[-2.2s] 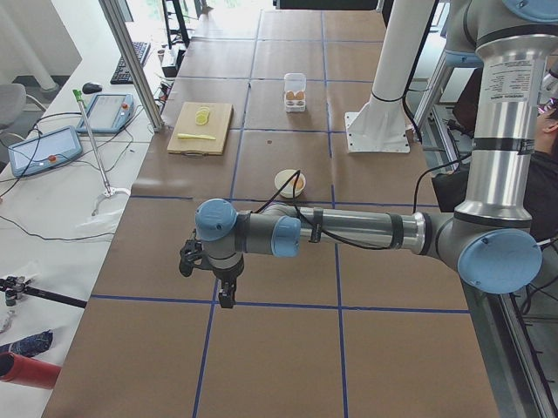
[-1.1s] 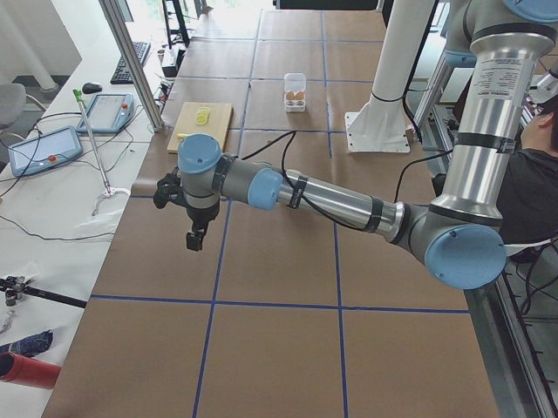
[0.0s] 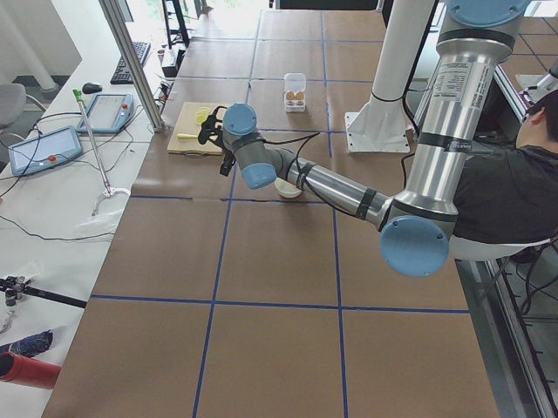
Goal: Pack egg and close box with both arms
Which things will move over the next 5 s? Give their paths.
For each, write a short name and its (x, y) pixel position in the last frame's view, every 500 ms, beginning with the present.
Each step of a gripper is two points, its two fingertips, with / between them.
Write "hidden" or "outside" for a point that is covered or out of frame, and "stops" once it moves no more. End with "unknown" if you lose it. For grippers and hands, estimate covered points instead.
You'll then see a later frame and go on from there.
brown egg: hidden hidden (297, 182) (297, 182) (297, 182) (297, 182) (298, 182) (299, 182) (298, 179) (296, 175) (286, 154)
robot's left gripper: (224, 172)/(235, 150) (257, 172)/(263, 150) (275, 183)/(276, 164) (281, 181)/(282, 165) (284, 185)/(284, 170) (290, 188)/(290, 173) (295, 190)/(295, 175) (297, 191)/(298, 177) (299, 188)/(300, 176) (296, 183)/(296, 171) (281, 157)/(281, 145)

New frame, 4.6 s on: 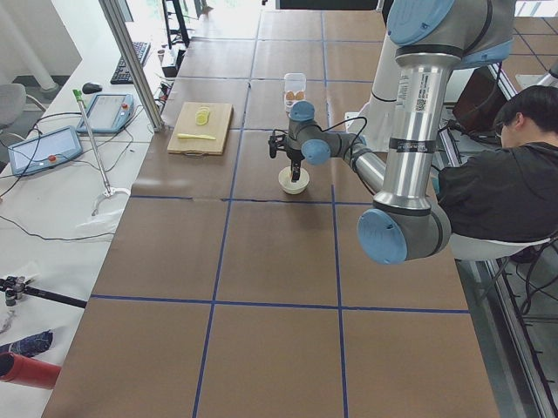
brown egg: (296, 174) (285, 151) hidden hidden hidden hidden hidden hidden hidden hidden hidden
robot's left gripper: (295, 182)/(295, 170) (280, 152)/(279, 140) (277, 113)/(275, 99) (285, 101)/(283, 87) (284, 99)/(283, 86) (288, 99)/(287, 86) (289, 100)/(288, 85) (283, 100)/(282, 81) (269, 101)/(271, 81) (256, 106)/(258, 85) (231, 106)/(237, 86)
robot's right gripper: (265, 7)/(267, 3) (265, 7)/(267, 3) (264, 7)/(267, 3) (265, 7)/(267, 3) (265, 7)/(267, 4) (265, 7)/(267, 4) (265, 7)/(267, 4) (265, 7)/(267, 4) (264, 12)/(266, 8) (268, 29)/(271, 26) (283, 51)/(284, 50)

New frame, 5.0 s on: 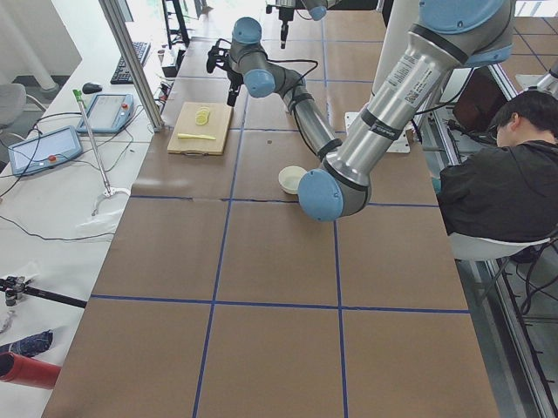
robot's left gripper: (233, 106)/(239, 86) (220, 113)/(227, 93) (217, 119)/(226, 99) (218, 130)/(228, 111) (210, 161)/(223, 143) (202, 201)/(219, 184) (188, 237)/(208, 217) (195, 280)/(217, 259) (216, 310)/(238, 286) (217, 321)/(238, 296) (229, 303)/(242, 274)
robot's right gripper: (283, 49)/(283, 49) (291, 69)/(291, 69) (298, 84)/(298, 84) (297, 98)/(297, 98) (287, 91)/(288, 89) (266, 67)/(269, 61) (259, 40)/(257, 30) (271, 14)/(267, 5) (278, 12)/(275, 5) (279, 9)/(277, 1) (280, 5)/outside

